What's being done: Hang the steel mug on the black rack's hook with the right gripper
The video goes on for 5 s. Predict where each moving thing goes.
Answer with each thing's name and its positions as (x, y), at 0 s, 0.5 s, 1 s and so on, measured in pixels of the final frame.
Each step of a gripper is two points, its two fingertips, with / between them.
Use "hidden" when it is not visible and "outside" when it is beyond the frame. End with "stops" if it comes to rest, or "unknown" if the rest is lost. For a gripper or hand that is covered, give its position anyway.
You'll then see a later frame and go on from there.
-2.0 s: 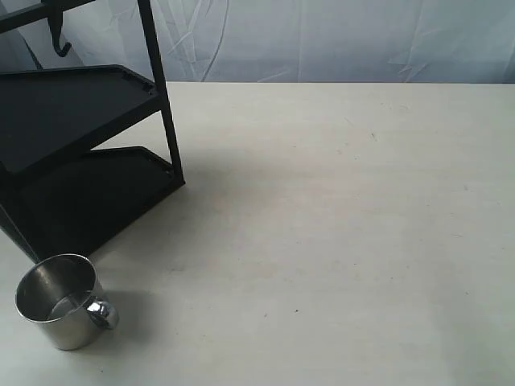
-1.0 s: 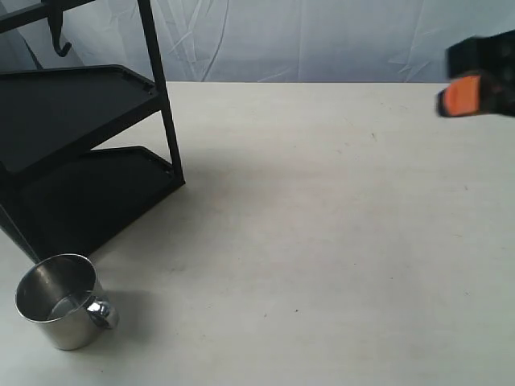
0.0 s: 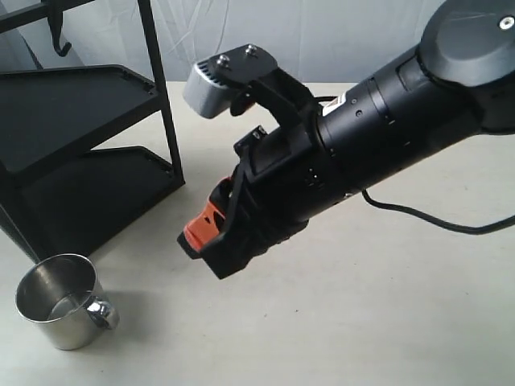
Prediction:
robot's right gripper: (183, 245)/(199, 228) (156, 200)/(190, 181) (110, 230)/(142, 206) (79, 264)/(110, 236) (93, 282)/(113, 245) (53, 274)/(78, 237) (67, 268)/(80, 255) (66, 335)/(85, 302) (23, 330)/(48, 295) (8, 296)/(41, 266) (31, 286)/(31, 286)

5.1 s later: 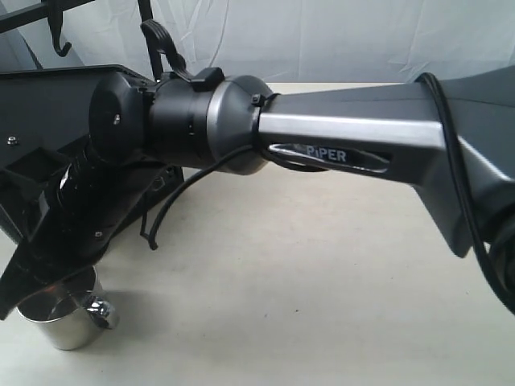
steel mug: (65, 302) (68, 305) (68, 305) (69, 305) (70, 306) (71, 306) (79, 322) (111, 295) (117, 149) (91, 99) (90, 97)
robot's right gripper: (34, 288)/(34, 288) (80, 340)/(80, 340) (89, 325)/(89, 325) (97, 319)/(97, 319) (110, 281)/(110, 281) (73, 294)/(101, 263) (91, 298)/(102, 285) (121, 276)/(123, 273) (141, 121)/(143, 121) (128, 82)/(130, 82) (141, 63)/(143, 64)

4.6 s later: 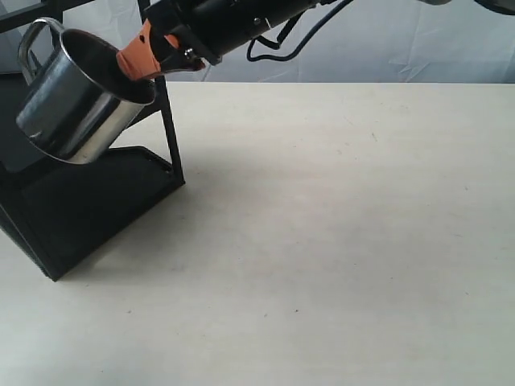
steel mug: (85, 95) (92, 98) (99, 101) (104, 101) (113, 92) stops
robot's right gripper: (120, 75)/(122, 75) (143, 62)/(145, 63) (137, 88)/(138, 89) (139, 108)/(152, 115) (185, 61)/(198, 69) (282, 79)/(282, 79) (397, 119)/(398, 119) outside outside outside outside

